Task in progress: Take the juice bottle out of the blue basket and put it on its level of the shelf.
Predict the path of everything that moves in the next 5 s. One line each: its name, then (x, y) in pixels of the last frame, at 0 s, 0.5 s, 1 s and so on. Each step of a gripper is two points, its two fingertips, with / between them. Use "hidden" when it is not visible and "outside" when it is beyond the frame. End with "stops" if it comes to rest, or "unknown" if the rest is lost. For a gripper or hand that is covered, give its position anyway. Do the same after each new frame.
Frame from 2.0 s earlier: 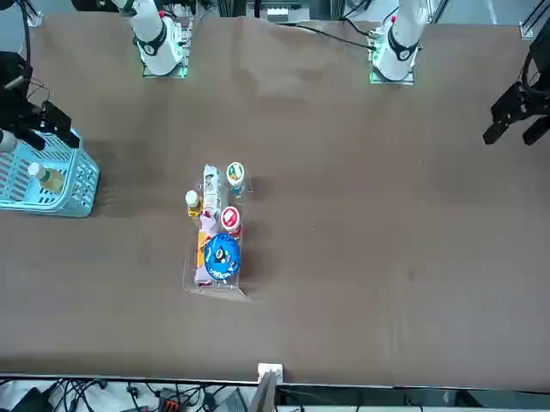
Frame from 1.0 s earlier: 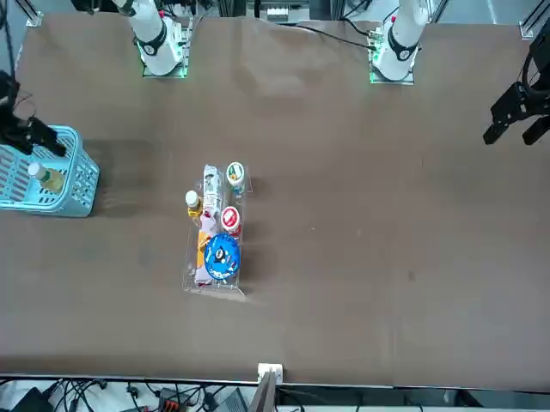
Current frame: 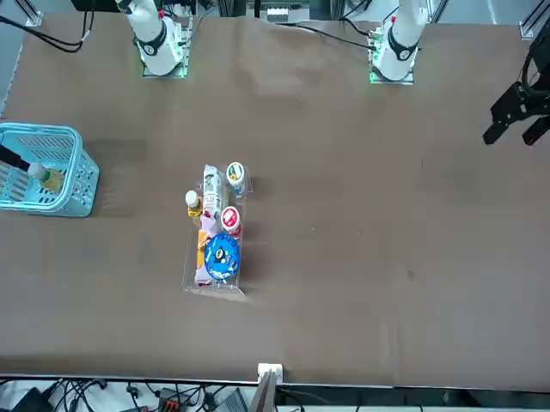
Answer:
left gripper: (27, 168)/(25, 163) (33, 171)/(31, 166) (39, 174)/(37, 169) (42, 176)/(42, 170) (45, 176)/(44, 171) (47, 177)/(46, 172) (49, 178)/(49, 173) (50, 178)/(50, 173) (49, 178)/(50, 173) (48, 178)/(49, 173) (44, 179)/(45, 174)

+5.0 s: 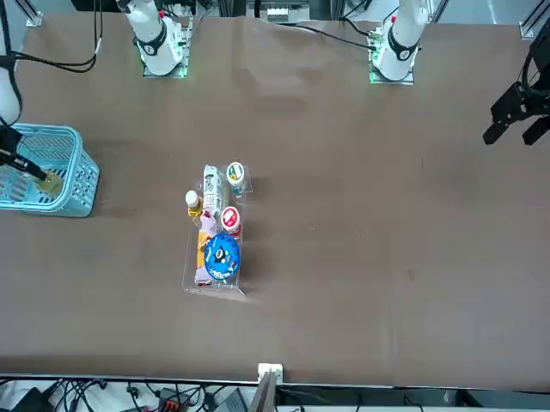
yellow juice bottle with white cap: (46, 179) (24, 164) (17, 153) (32, 157) (66, 180) (103, 212) (137, 237) (163, 247) (178, 251) (184, 251) (190, 250)
left gripper: (44, 179)/(45, 174) (33, 170)/(34, 166) outside (28, 143)/(10, 156) (59, 165)/(39, 179) (99, 196)/(81, 214) (132, 221)/(121, 240) (160, 235)/(152, 252) (174, 239)/(169, 256) (182, 239)/(177, 255) (189, 239)/(185, 255)

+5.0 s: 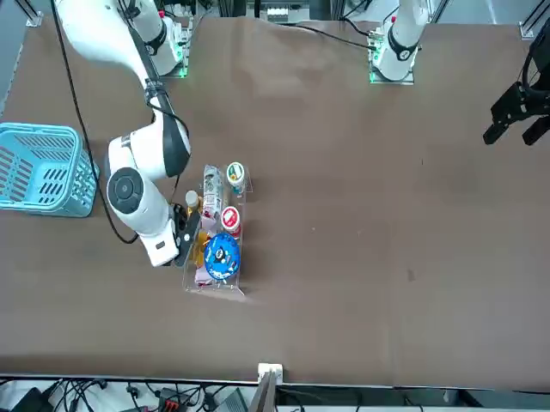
left gripper: (189, 239)/(185, 255) (189, 238)/(185, 253) (191, 237)/(187, 252) (189, 232)/(182, 256) (173, 221)/(162, 248) (146, 203)/(127, 232) (127, 198)/(95, 216) (90, 189)/(54, 197) (85, 171)/(49, 176) (80, 153)/(44, 155) (75, 145)/(39, 145)

